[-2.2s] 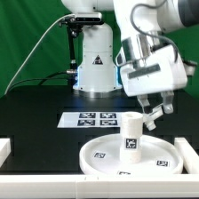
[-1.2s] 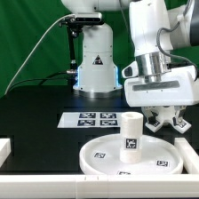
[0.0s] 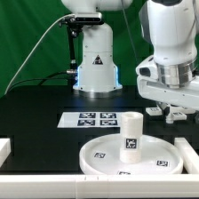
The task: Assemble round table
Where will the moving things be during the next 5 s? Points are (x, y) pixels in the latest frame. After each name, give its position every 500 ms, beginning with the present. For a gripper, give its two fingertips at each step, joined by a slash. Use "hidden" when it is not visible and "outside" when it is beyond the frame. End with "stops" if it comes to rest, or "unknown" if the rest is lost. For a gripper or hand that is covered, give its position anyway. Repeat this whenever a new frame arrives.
white cross-shaped table base: (171, 111) (171, 111) (171, 111) (171, 111) (171, 111) (171, 111) (171, 111) (171, 111) (172, 111) (170, 99) (168, 83)
gripper: (170, 116)/(194, 123) (166, 98)/(191, 104) (168, 99)/(193, 104) (163, 100)/(186, 106) (165, 101)/(188, 106) (163, 102)/(186, 108) (161, 107)/(184, 113) (162, 107)/(184, 114) (165, 108)/(181, 112) (163, 94)/(179, 98) (161, 81)/(178, 85)

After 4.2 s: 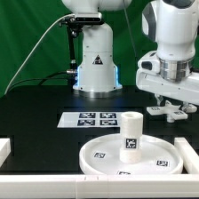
white cross-shaped table base: (172, 110) (170, 91) (165, 81) (163, 74) (157, 73) (146, 77) (136, 82) (133, 92) (133, 100) (133, 99) (133, 104)
gripper: (165, 107)/(181, 112) (160, 85)/(177, 88) (160, 81)/(177, 84) (152, 68)/(173, 69) (142, 75)/(163, 75) (130, 77)/(154, 76) (119, 77)/(143, 76) (119, 91)/(143, 90) (119, 99)/(143, 98) (119, 98)/(142, 97) (118, 104)/(141, 103)

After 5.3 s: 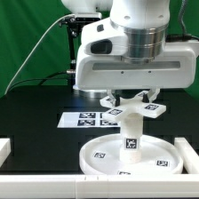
white cross-shaped table base: (133, 107) (134, 107) (134, 107) (134, 107) (134, 107) (134, 107) (137, 107) (136, 107) (134, 107) stops
gripper: (119, 106)/(142, 105) (119, 106)/(142, 105) (116, 104)/(152, 103) (122, 102)/(158, 101) (117, 94)/(152, 92) (117, 107)/(150, 105) (124, 107)/(147, 105) (126, 101)/(129, 101) (127, 98)/(127, 98) (124, 91)/(146, 91) (117, 97)/(151, 96)

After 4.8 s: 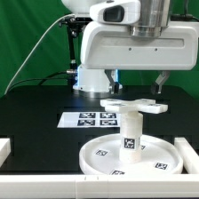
gripper: (118, 92)/(151, 92) (118, 104)/(151, 103) (118, 105)/(151, 104) (113, 103)/(147, 103) (113, 107)/(147, 106) (113, 108)/(147, 107) (118, 107)/(141, 107) (121, 106)/(144, 109) (123, 105)/(141, 111) (127, 104)/(135, 112) (129, 101)/(138, 112)

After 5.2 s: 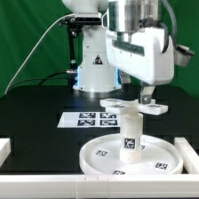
gripper: (128, 94)/(143, 103) (119, 94)/(152, 97) (118, 96)/(154, 95) (117, 100)/(151, 98) (112, 101)/(147, 100) (116, 104)/(150, 103) (116, 105)/(150, 103) (116, 106)/(151, 105) (114, 109)/(148, 107) (115, 110)/(149, 109) (120, 110)/(144, 109)

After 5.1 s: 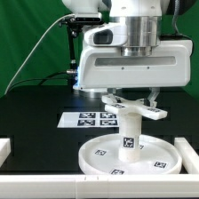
gripper: (120, 110)/(144, 109) (123, 109)/(146, 112) (126, 109)/(143, 113) (132, 110)/(134, 114) (134, 109)/(137, 115) (127, 97)/(146, 99) (125, 97)/(157, 97) (112, 95)/(148, 95) (112, 96)/(147, 96) (116, 96)/(151, 97) (117, 102)/(153, 103)

